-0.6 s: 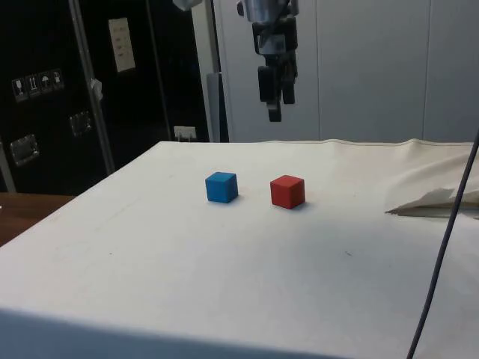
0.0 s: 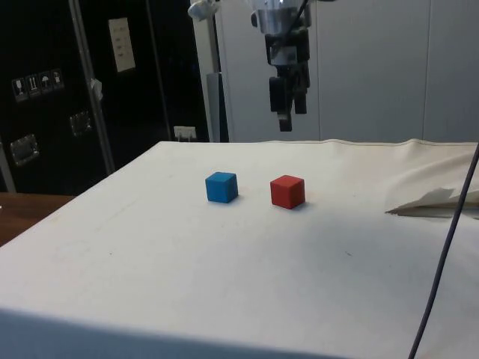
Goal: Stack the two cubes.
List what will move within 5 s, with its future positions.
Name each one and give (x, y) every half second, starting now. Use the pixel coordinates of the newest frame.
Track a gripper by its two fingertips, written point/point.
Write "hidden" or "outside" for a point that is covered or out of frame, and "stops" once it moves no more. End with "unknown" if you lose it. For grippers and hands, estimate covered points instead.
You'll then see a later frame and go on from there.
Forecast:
red cube: (287, 191) (287, 191) (287, 191) (287, 191) (287, 191) (287, 191) (286, 191) (283, 186) (278, 165) (274, 147) (264, 136)
robot gripper: (286, 130)/(301, 113) (280, 147)/(299, 130) (273, 163)/(297, 148) (271, 175)/(297, 160) (272, 188)/(299, 173) (272, 198)/(300, 182) (274, 199)/(297, 184) (276, 193)/(292, 181) (272, 172)/(288, 160) (266, 154)/(283, 142) (257, 144)/(274, 131)

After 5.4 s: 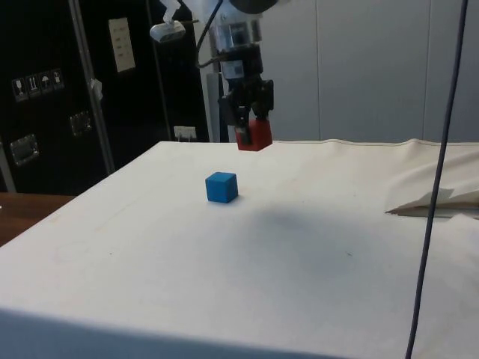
red cube: (253, 135) (232, 133) (226, 134) (220, 139) (212, 146) (215, 154) (217, 163) stops
robot gripper: (245, 143)/(263, 129) (225, 142)/(242, 128) (218, 142)/(236, 129) (211, 147)/(230, 134) (203, 154)/(222, 141) (206, 162)/(225, 149) (208, 170)/(227, 157) (207, 172)/(231, 159) (203, 163)/(232, 149) (198, 146)/(230, 133) (192, 124)/(225, 112)

